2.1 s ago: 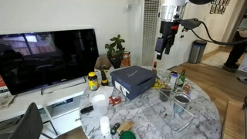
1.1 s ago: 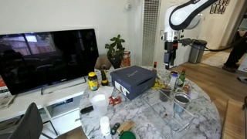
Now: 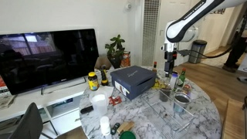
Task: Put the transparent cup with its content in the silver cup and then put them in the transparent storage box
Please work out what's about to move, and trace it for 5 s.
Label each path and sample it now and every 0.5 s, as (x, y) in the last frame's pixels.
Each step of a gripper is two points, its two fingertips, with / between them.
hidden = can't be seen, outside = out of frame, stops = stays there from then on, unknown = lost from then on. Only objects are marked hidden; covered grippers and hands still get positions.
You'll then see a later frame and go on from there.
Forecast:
transparent cup with dark contents: (165, 93) (165, 93) (165, 93) (165, 93) (164, 92) (164, 86) (171, 79) (179, 79) (185, 84) (185, 89) (183, 91)
gripper: (171, 74)/(168, 77) (168, 77)/(166, 81) (168, 81)/(166, 85) (168, 85)/(167, 87) (166, 85)/(166, 85) (166, 80)/(166, 80) (172, 71)/(172, 71) (183, 68)/(183, 68) (187, 76)/(187, 76) (186, 79)/(186, 79) (184, 81)/(184, 81)

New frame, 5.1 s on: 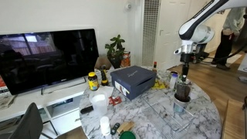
transparent cup with dark contents: (183, 92) (183, 95) (182, 98) (182, 99) stops
gripper: (184, 82)/(184, 82) (184, 85)/(184, 85) (183, 87)/(183, 87) (183, 88)/(184, 89) (182, 86)/(183, 88) (182, 87)/(183, 89) (184, 92)/(185, 95) (186, 96)/(187, 99) (185, 97)/(186, 100) (183, 95)/(184, 97) (181, 95)/(181, 96)

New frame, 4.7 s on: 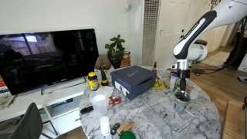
transparent cup with dark contents: (181, 101) (181, 101) (179, 97) (178, 92) (176, 87) (176, 86) (175, 84) (174, 89) (172, 96) (170, 102) (166, 105)
silver cup: (181, 103) (181, 103) (179, 99) (177, 94) (176, 89) (176, 88) (175, 86) (173, 91) (172, 98) (170, 103) (165, 107)
gripper: (182, 95)/(183, 97) (181, 95)/(181, 96) (181, 95)/(181, 95) (179, 90)/(179, 90) (178, 82)/(178, 82) (178, 80)/(178, 81) (177, 79)/(177, 79) (175, 73)/(175, 73) (173, 83)/(174, 83) (169, 95)/(169, 95) (165, 98)/(165, 99)

